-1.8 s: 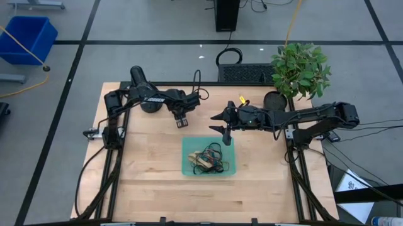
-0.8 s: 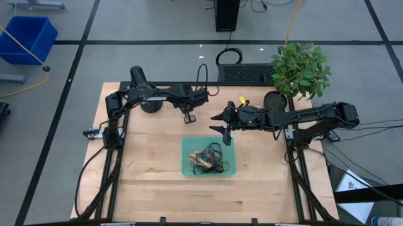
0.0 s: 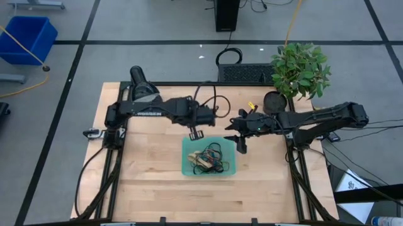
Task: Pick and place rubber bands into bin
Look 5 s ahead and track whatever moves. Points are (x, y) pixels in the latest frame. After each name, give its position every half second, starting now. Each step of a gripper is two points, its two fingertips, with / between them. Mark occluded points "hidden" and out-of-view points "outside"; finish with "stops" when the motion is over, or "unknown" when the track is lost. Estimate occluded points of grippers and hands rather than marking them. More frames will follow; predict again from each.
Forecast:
robot's left gripper: (194, 118)/(194, 118) (205, 139)/(205, 139) (204, 158)/(204, 158) (206, 160)/(206, 160) (203, 156)/(204, 158) (203, 157)/(204, 160) (207, 151)/(208, 161) (198, 121)/(199, 132) (188, 93)/(192, 103) (189, 105)/(188, 113) (192, 107)/(192, 114)
robot's right gripper: (224, 137)/(224, 129) (228, 143)/(228, 135) (229, 147)/(229, 139) (229, 147)/(229, 139) (229, 147)/(229, 139) (229, 147)/(229, 139) (229, 147)/(229, 139) (229, 146)/(229, 138) (228, 133)/(230, 126) (228, 126)/(231, 119) (227, 122)/(230, 115)

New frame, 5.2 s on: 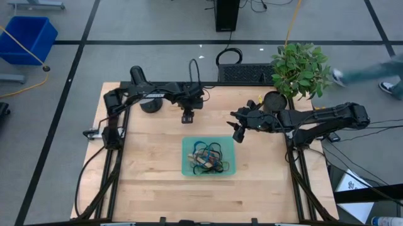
tan rubber band: (182, 110) (182, 110) (182, 110) (182, 110) (182, 109) (183, 107) (194, 121) (197, 131) (201, 143) (202, 150) (200, 153)
robot's left gripper: (192, 107)/(192, 115) (189, 108)/(189, 114) (188, 112)/(188, 117) (189, 114)/(188, 115) (189, 113)/(189, 113) (189, 107)/(189, 107) (193, 109)/(193, 109) (201, 129)/(201, 129) (205, 140)/(205, 140) (207, 147)/(207, 147) (200, 152)/(200, 152)
robot's right gripper: (227, 122)/(230, 115) (227, 124)/(230, 117) (225, 123)/(229, 116) (225, 123)/(229, 116) (226, 123)/(229, 117) (226, 123)/(229, 117) (225, 129)/(228, 122) (231, 139)/(231, 132) (250, 148)/(247, 141) (256, 149)/(253, 142) (256, 149)/(253, 142)

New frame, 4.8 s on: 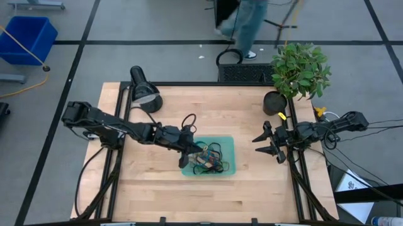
robot's left gripper: (203, 150)/(203, 150) (202, 156)/(202, 156) (201, 157)/(201, 157) (201, 155)/(201, 158) (199, 137)/(200, 145) (182, 122)/(184, 130) (166, 119)/(168, 126) (158, 117)/(160, 124) (155, 117)/(158, 123) (155, 115)/(158, 122) (157, 120)/(159, 127)
robot's right gripper: (256, 149)/(253, 142) (256, 149)/(253, 141) (256, 149)/(253, 141) (256, 149)/(253, 141) (255, 144)/(252, 136) (255, 134)/(254, 127) (257, 127)/(257, 120) (257, 126)/(257, 119) (257, 126)/(257, 119) (257, 123)/(258, 116) (258, 115)/(260, 109)

